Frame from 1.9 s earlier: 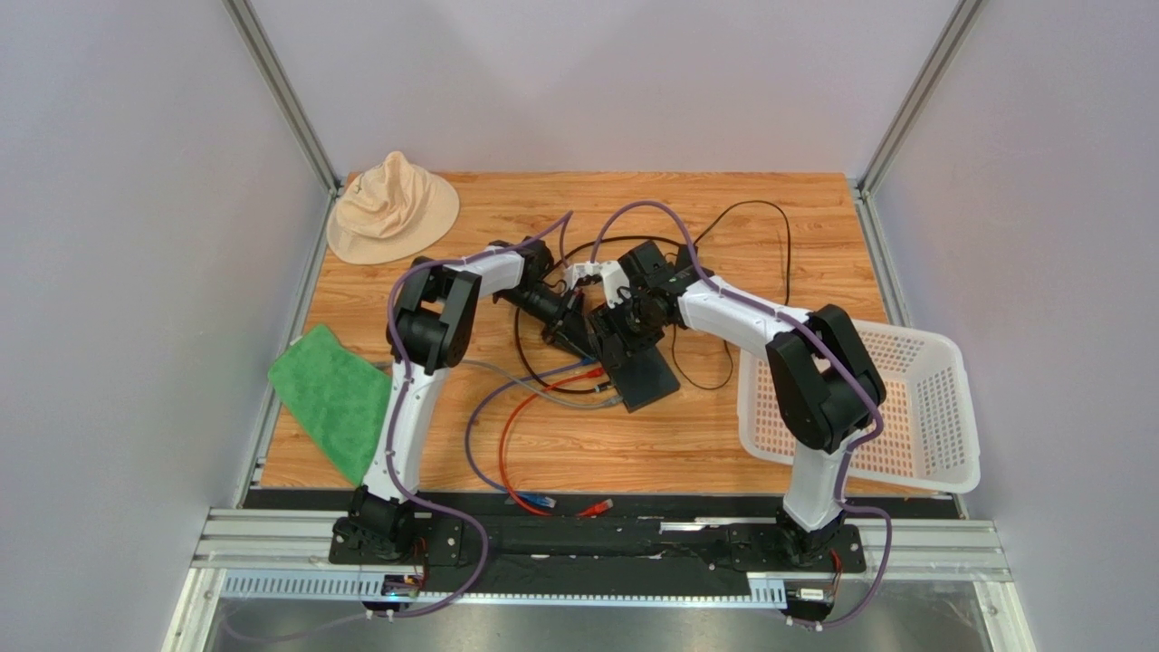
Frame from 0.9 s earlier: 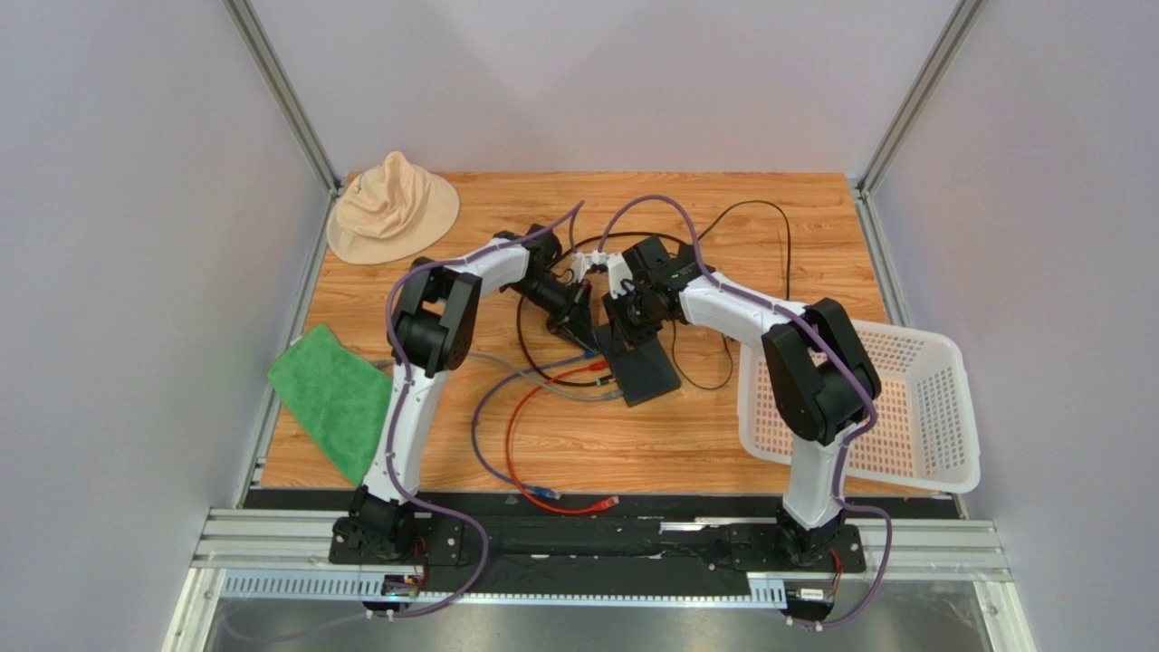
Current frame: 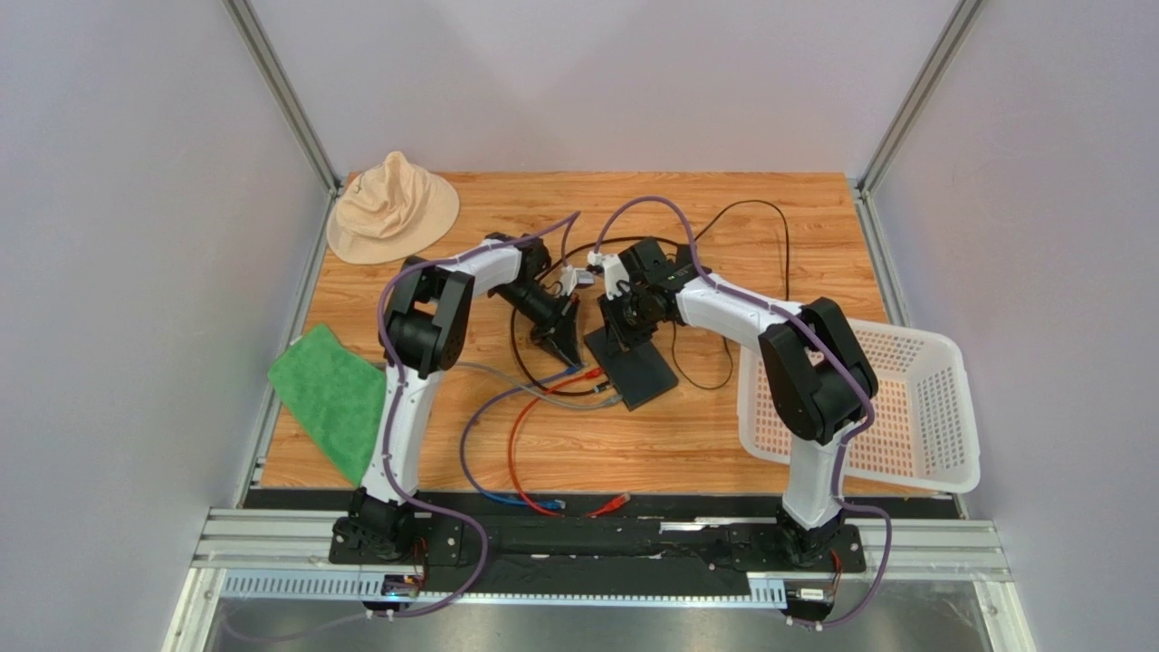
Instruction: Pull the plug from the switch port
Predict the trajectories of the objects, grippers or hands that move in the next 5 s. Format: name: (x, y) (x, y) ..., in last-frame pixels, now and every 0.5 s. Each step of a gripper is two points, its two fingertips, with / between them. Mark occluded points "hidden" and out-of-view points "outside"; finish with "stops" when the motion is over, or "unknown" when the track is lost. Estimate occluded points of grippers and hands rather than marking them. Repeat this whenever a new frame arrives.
blue ethernet cable: (498, 436) (488, 381) (450, 351) (432, 352) stops
red ethernet cable: (551, 449) (553, 449) (553, 446) (552, 446) (552, 446) (552, 446) (554, 442) (534, 415) stops
grey ethernet cable: (498, 380) (498, 380) (491, 376) (489, 375) (489, 375) (489, 375) (488, 372) (482, 354) stops
robot's left gripper: (579, 366)/(579, 366) (557, 296)/(557, 296) (520, 268)/(520, 268) (499, 298)/(502, 304) (556, 280)/(564, 286) (575, 333)/(575, 333) (595, 337)/(595, 337) (565, 308)/(568, 308) (576, 322)/(582, 321) (587, 331)/(593, 329) (589, 337)/(595, 335)
robot's right gripper: (610, 353)/(610, 353) (608, 351)/(608, 351) (614, 319)/(614, 319) (630, 284)/(630, 284) (647, 334)/(665, 319) (658, 370)/(679, 354) (646, 376)/(665, 364) (630, 345)/(651, 330) (630, 345)/(630, 345) (626, 359)/(626, 359) (622, 359)/(622, 359)

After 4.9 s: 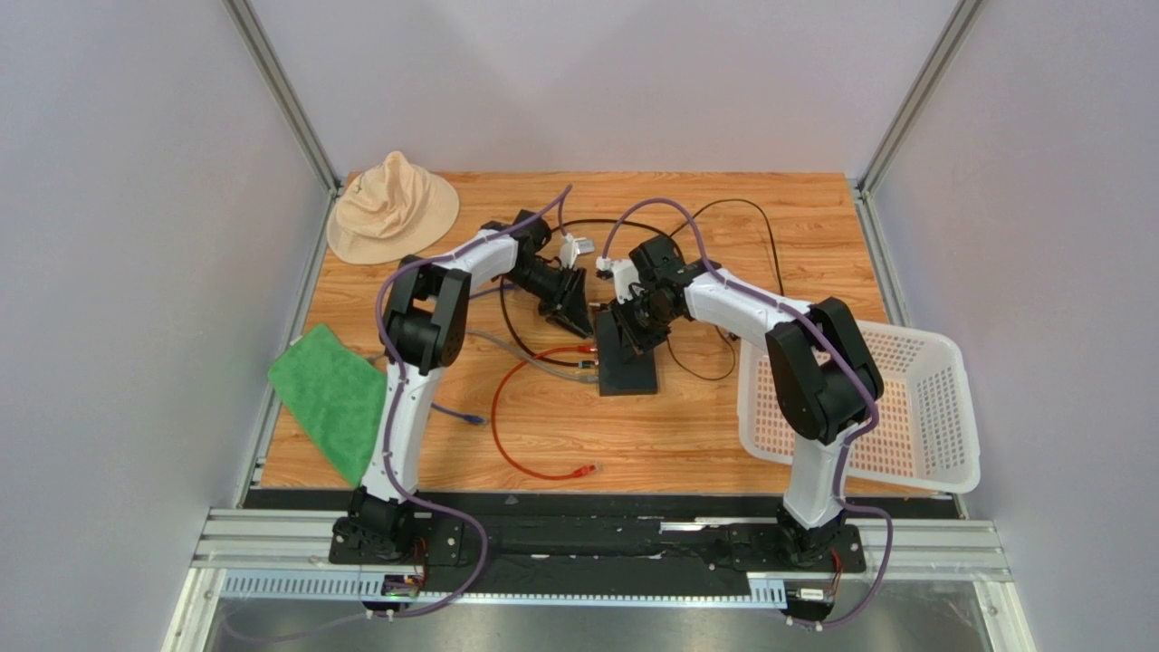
red ethernet cable: (532, 413) (532, 413) (532, 413) (532, 413) (532, 413) (532, 415) (532, 415) (537, 422) (542, 432) (548, 442) (548, 450)
robot's left gripper: (588, 336)/(594, 334) (591, 344)/(596, 343) (592, 347)/(597, 345) (594, 346)/(594, 346) (593, 347)/(597, 345) (595, 347)/(595, 347) (595, 346)/(597, 346) (594, 353)/(598, 351) (596, 356)/(597, 356) (592, 364)/(593, 364) (584, 372)/(584, 372)

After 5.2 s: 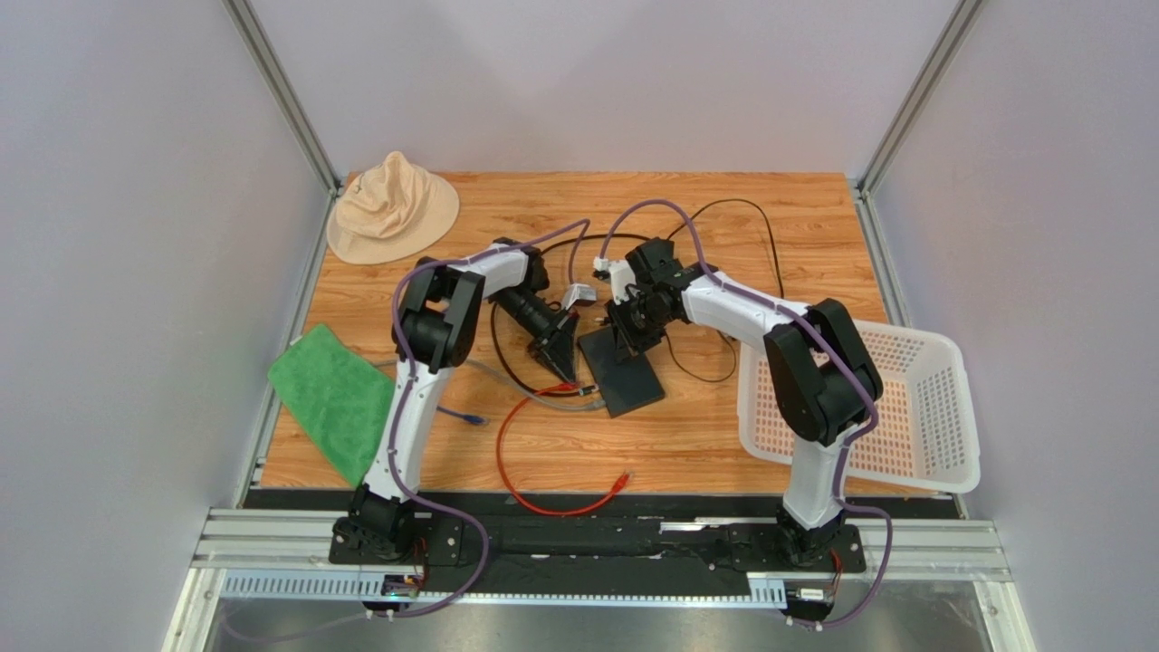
red ethernet cable: (545, 453) (492, 396) (425, 353) stops
grey ethernet cable: (484, 375) (484, 374) (485, 373) (485, 373) (484, 370) (477, 359) stops
robot's left gripper: (574, 381)/(574, 381) (526, 306)/(526, 306) (469, 288)/(471, 294) (518, 304)/(518, 304) (572, 362)/(572, 362) (595, 335)/(595, 335) (552, 340)/(558, 341) (568, 347)/(575, 347) (581, 360)/(586, 359) stops
robot's right gripper: (619, 359)/(619, 359) (619, 357)/(619, 357) (624, 350)/(624, 350) (633, 327)/(649, 318) (675, 381)/(675, 381) (659, 375)/(659, 375) (645, 344)/(656, 337) (632, 349)/(632, 349) (627, 356)/(627, 356) stops

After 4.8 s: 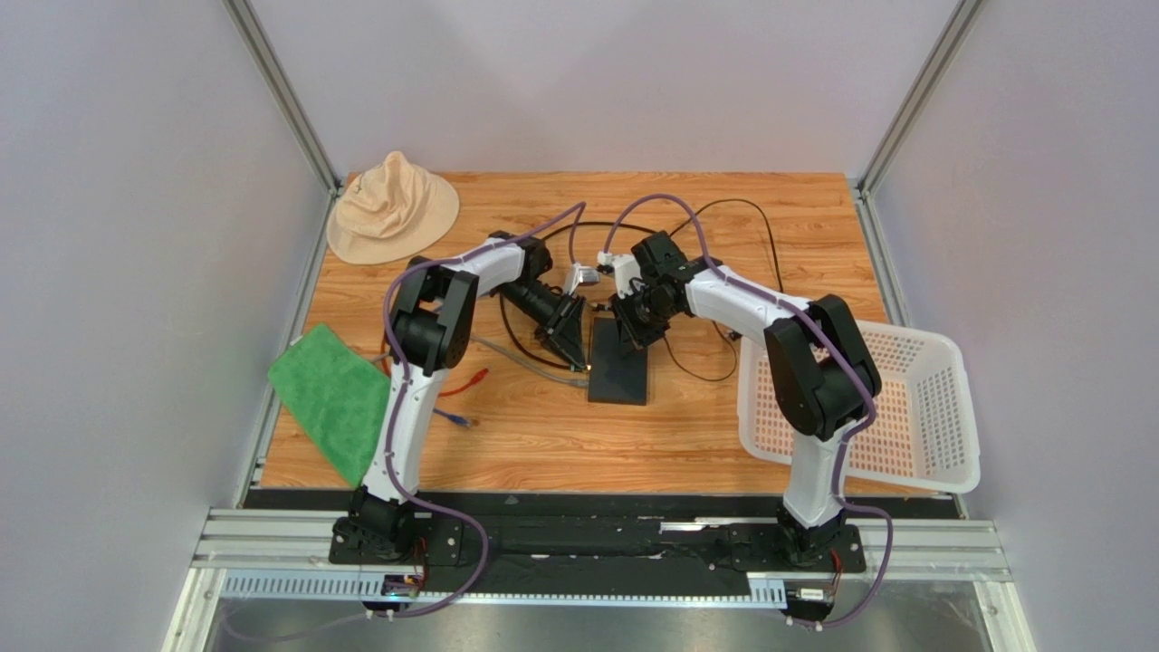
grey ethernet cable: (473, 353) (476, 359) (476, 359) (476, 359) (477, 359) (479, 365) (482, 373) stops
robot's right gripper: (621, 354)/(621, 354) (617, 351)/(617, 351) (617, 352)/(617, 352) (620, 353)/(621, 353) (621, 354)/(621, 354) (621, 356)/(621, 356) (626, 366)/(626, 366) (635, 377)/(654, 363) (645, 435)/(670, 404) (639, 412)/(665, 381) (637, 410)/(666, 384)

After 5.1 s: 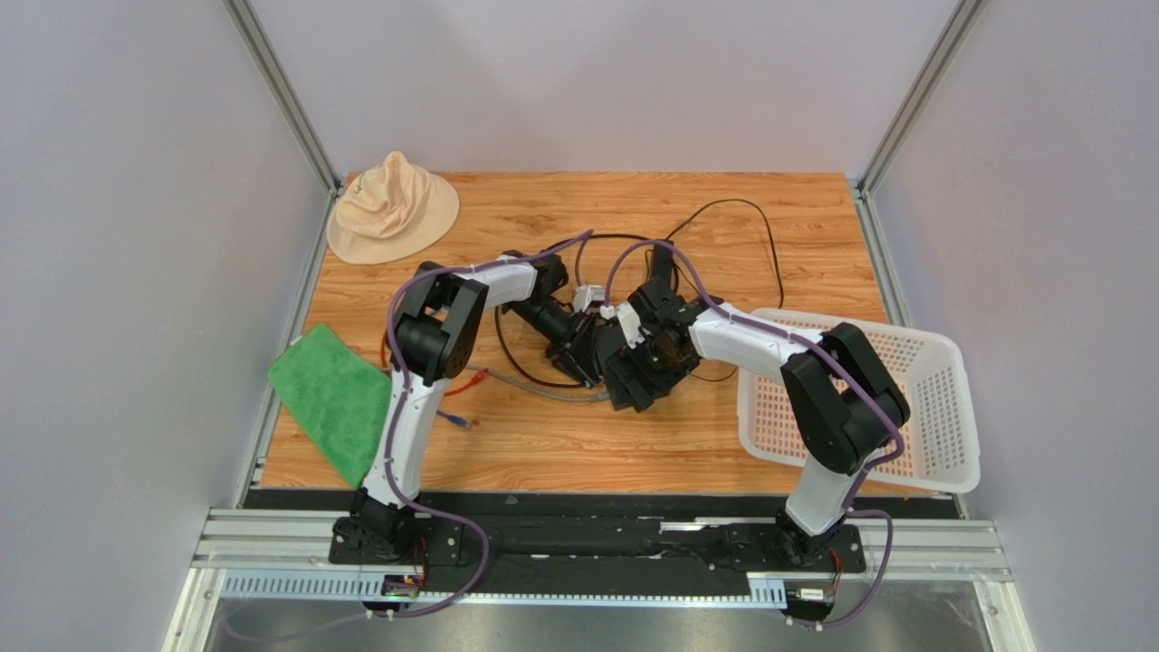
black network switch: (632, 366) (632, 366) (632, 364) (632, 364) (630, 361) (623, 350) (616, 348) (610, 354) stops
robot's left gripper: (595, 386)/(599, 385) (597, 387)/(601, 385) (598, 386)/(601, 384) (597, 385)/(600, 383) (593, 382)/(596, 380) (585, 370)/(587, 370) (576, 371)/(578, 370) (572, 368)/(574, 368) (571, 367)/(578, 366) (584, 375)/(584, 375) (575, 382)/(575, 382)
robot's right gripper: (636, 409)/(666, 384) (639, 405)/(673, 380) (633, 337)/(634, 336) (626, 357)/(626, 357) (622, 353)/(622, 353) (618, 344)/(618, 344) stops

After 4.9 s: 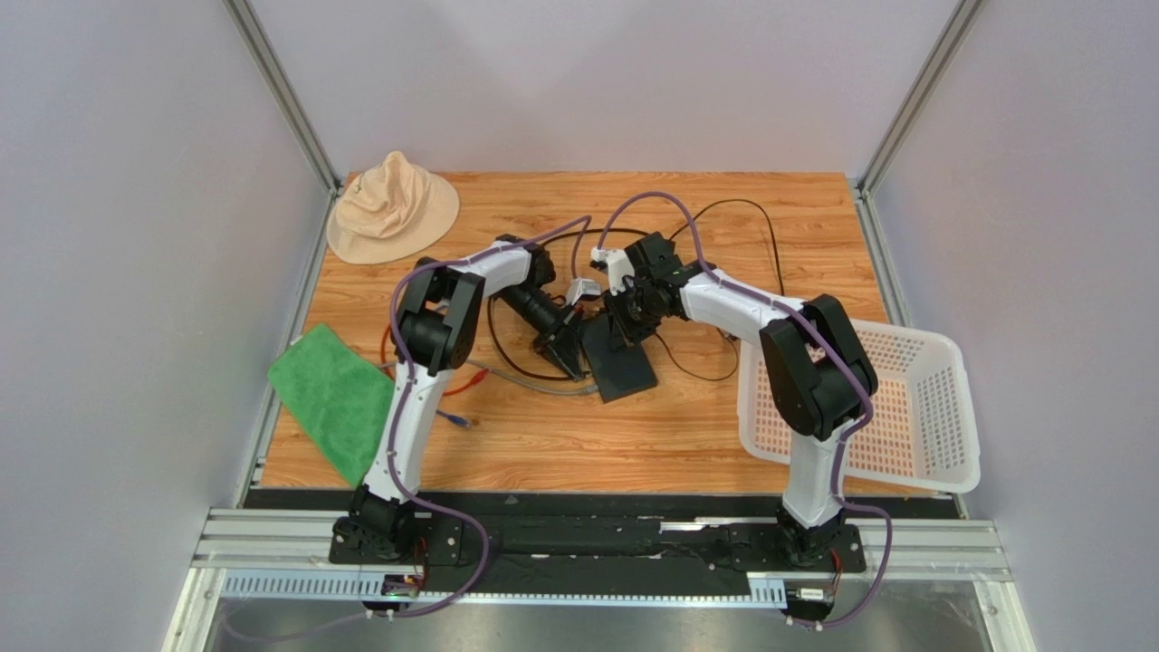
black network switch: (616, 357) (607, 369) (612, 369) (614, 371) (614, 371) (606, 375) (599, 377) (595, 375) (593, 370) (591, 365) (585, 362)
robot's left gripper: (579, 378)/(579, 378) (562, 393)/(566, 392) (567, 382)/(574, 380) (581, 389)/(581, 389) (580, 388)/(580, 388) (565, 397)/(565, 397) (563, 395)/(563, 395) (556, 392)/(556, 392) (559, 385)/(559, 385) (554, 386)/(554, 386) (547, 380)/(547, 380)
robot's right gripper: (615, 348)/(615, 348) (605, 359)/(605, 359) (612, 361)/(612, 361) (613, 362)/(613, 362) (613, 362)/(613, 362) (601, 367)/(601, 367) (615, 375)/(618, 373) (616, 377)/(618, 376) (588, 361)/(588, 361) (576, 352)/(576, 352) (580, 350)/(580, 350)

